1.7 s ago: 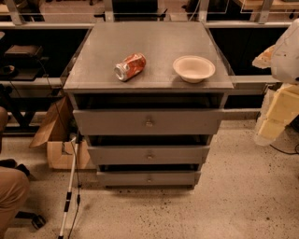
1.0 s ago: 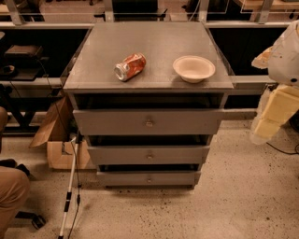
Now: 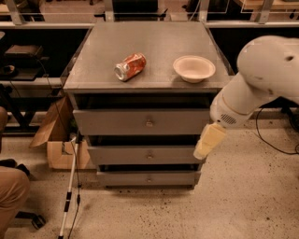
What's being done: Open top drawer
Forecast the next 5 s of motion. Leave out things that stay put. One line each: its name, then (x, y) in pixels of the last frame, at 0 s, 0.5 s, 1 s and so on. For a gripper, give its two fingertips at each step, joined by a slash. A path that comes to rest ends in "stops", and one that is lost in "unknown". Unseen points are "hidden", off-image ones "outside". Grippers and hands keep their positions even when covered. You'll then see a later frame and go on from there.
yellow-fingered robot gripper: (198, 157)/(213, 108) (189, 154)/(206, 112) (185, 153)/(203, 113) (177, 152)/(195, 115) (167, 147)/(183, 113) (155, 141)/(170, 109) (150, 138)/(164, 108) (151, 137)/(164, 108) (156, 136)/(168, 108) (162, 132)/(171, 112) (167, 127)/(172, 116)

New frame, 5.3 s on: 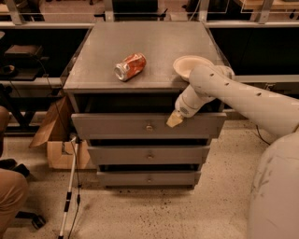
gray top drawer: (149, 118) (149, 119) (149, 120) (149, 120) (149, 121) (149, 124) (148, 128) stops
yellow-fingered robot gripper: (170, 125)/(172, 119) (173, 129)/(176, 123) (177, 141)/(183, 122) (181, 152)/(191, 121) (185, 155)/(193, 125) (190, 145)/(193, 131) (192, 144)/(194, 137) (193, 145)/(194, 138) (193, 146)/(194, 138) (195, 152)/(196, 135) (195, 171)/(200, 127)

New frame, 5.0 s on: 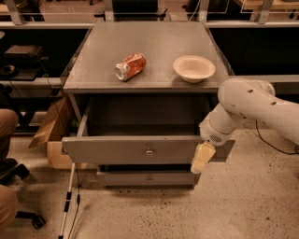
gray top drawer: (149, 130) (149, 130) (149, 130) (149, 132) (149, 135) stops
yellow-fingered robot gripper: (195, 171)/(200, 127) (191, 172)/(197, 129) (191, 166)/(194, 137) (192, 160)/(193, 145) (195, 162)/(195, 150) (197, 162)/(196, 154) (197, 162)/(196, 154) (190, 159)/(190, 145) (174, 152)/(176, 122) (166, 149)/(165, 110) (167, 153)/(165, 110)

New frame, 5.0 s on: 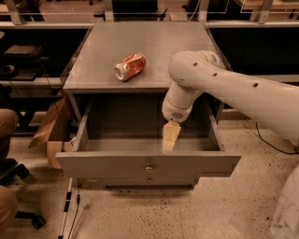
gray top drawer: (149, 137) (149, 137) (149, 137) (149, 137) (149, 137) (149, 137) (149, 137) (149, 140) (149, 145) stops
yellow-fingered robot gripper: (167, 153)/(165, 110) (174, 163)/(173, 118) (181, 173)/(180, 126) (189, 186)/(185, 136) (195, 195)/(187, 142) (198, 197)/(189, 146) (199, 196)/(191, 147) (196, 186)/(192, 153) (196, 182)/(193, 165) (198, 185)/(195, 167) (201, 192)/(196, 163)

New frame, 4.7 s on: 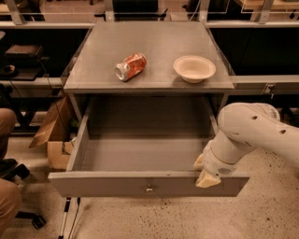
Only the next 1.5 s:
yellow-fingered robot gripper: (199, 186)/(195, 167) (203, 195)/(196, 162) (207, 204)/(197, 156) (210, 211)/(197, 152)

